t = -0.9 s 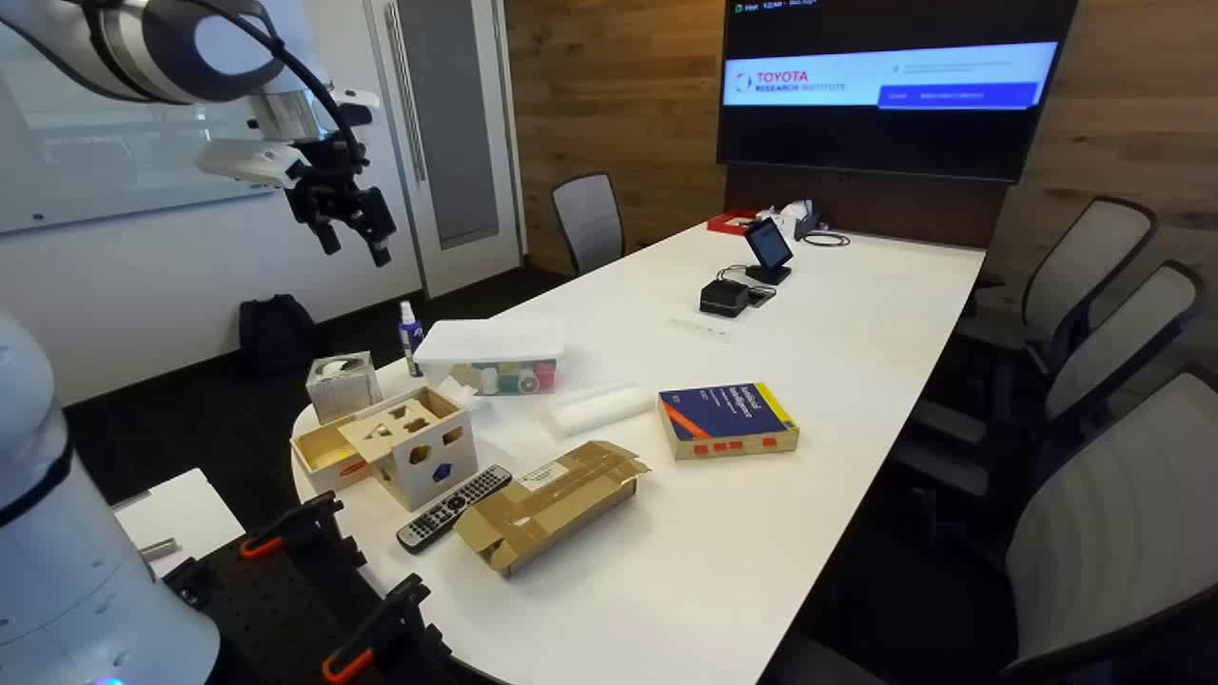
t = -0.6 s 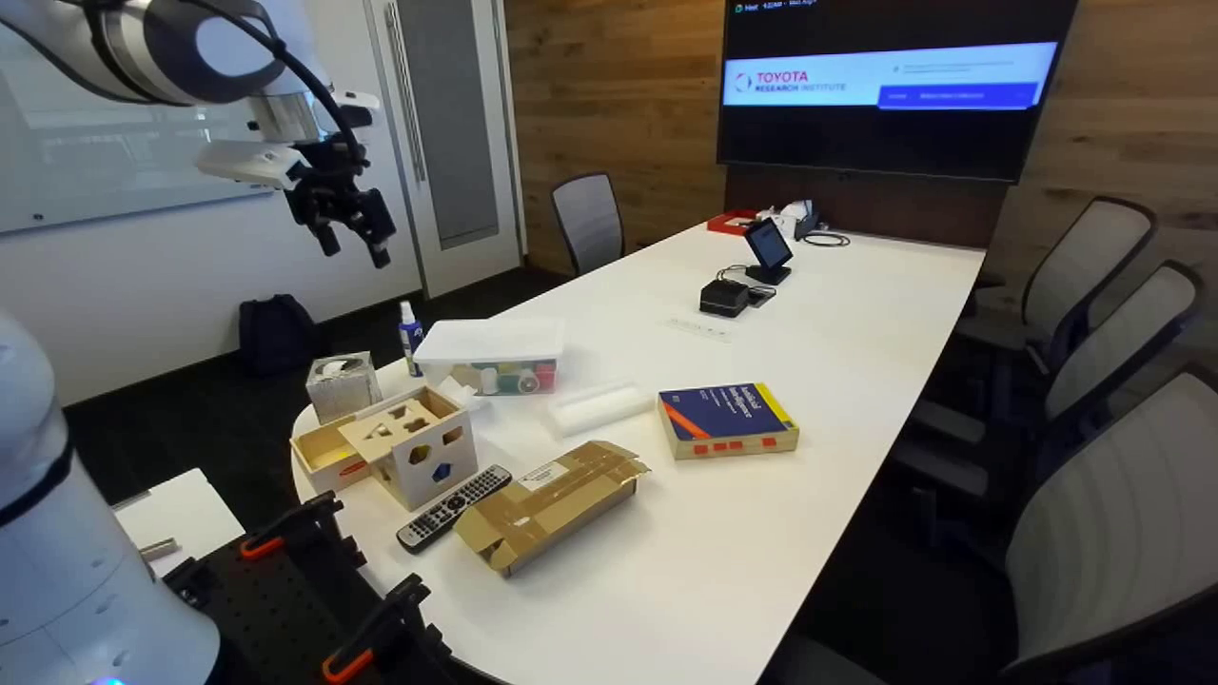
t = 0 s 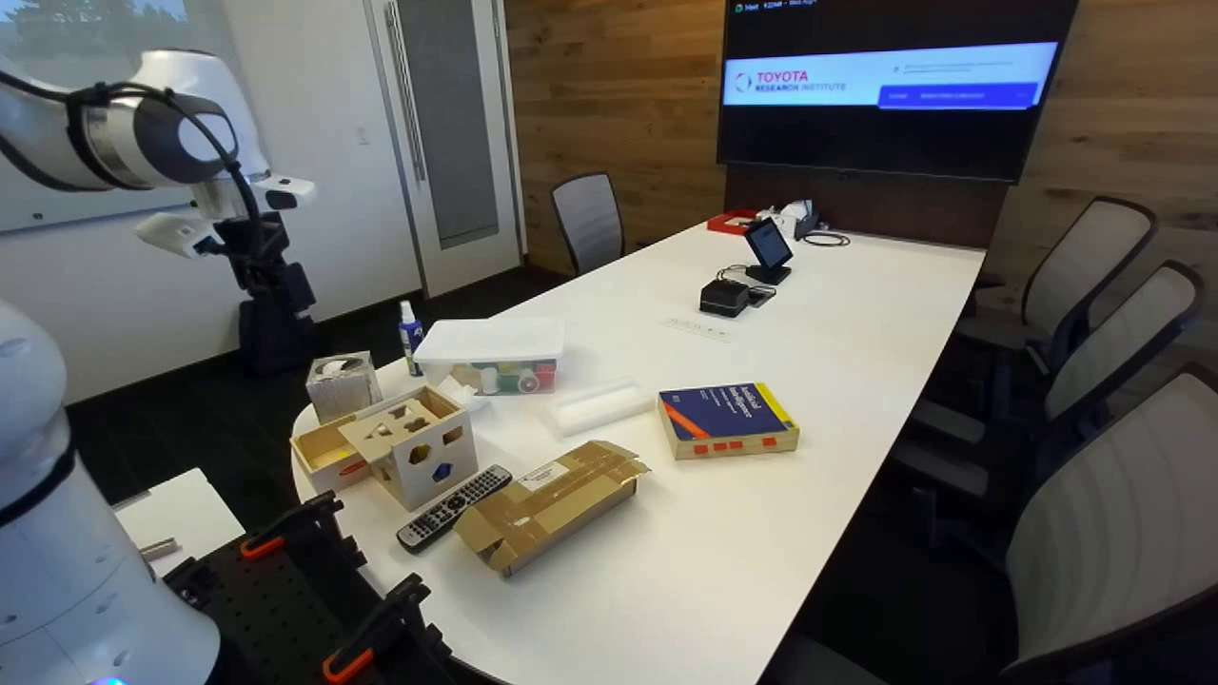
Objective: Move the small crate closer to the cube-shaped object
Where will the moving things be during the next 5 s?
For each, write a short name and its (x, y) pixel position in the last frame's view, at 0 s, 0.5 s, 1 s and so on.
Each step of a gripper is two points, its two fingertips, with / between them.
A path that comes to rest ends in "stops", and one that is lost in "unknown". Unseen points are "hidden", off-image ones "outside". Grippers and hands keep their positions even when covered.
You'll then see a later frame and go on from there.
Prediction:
small wooden crate: (337, 453) (337, 453) (337, 453) (337, 453) (337, 453) (337, 453) (335, 451) (329, 443) (338, 417) (394, 377) (449, 336)
gripper: (310, 327)/(277, 314) (269, 386)/(248, 367) (301, 426)/(283, 406) (326, 452)/(308, 431) (317, 478)/(302, 456) (321, 478)/(309, 459) (325, 474)/(321, 469) (330, 464)/(329, 463) (325, 429)/(323, 428) (370, 368)/(368, 368) (461, 345)/(458, 345)

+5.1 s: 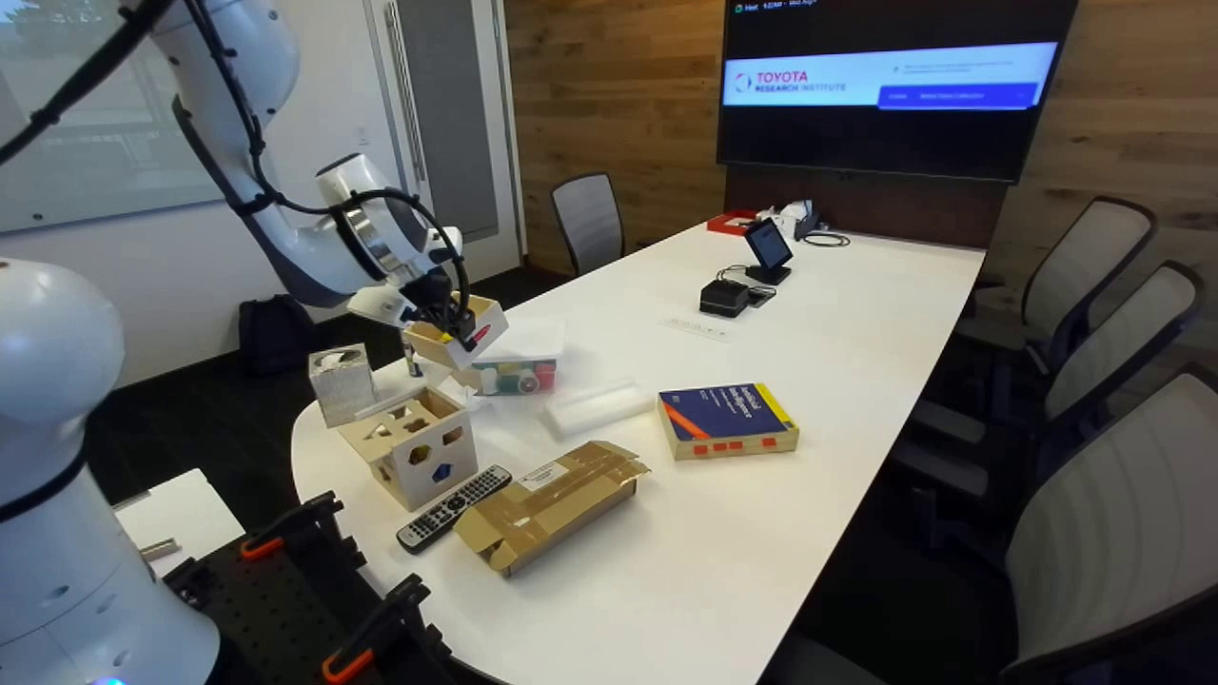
small wooden crate: (457, 331) (482, 346) (503, 362) (497, 377) (497, 394) (510, 416) (519, 428) stops
gripper: (469, 346)/(467, 345) (490, 386)/(488, 385) (513, 377)/(511, 376) (490, 397)/(488, 396) (500, 419)/(499, 418) (514, 445)/(513, 443) (526, 452)/(525, 450) (531, 449)/(529, 447) (533, 449)/(530, 446) (541, 453)/(525, 435) (542, 406)/(516, 386)

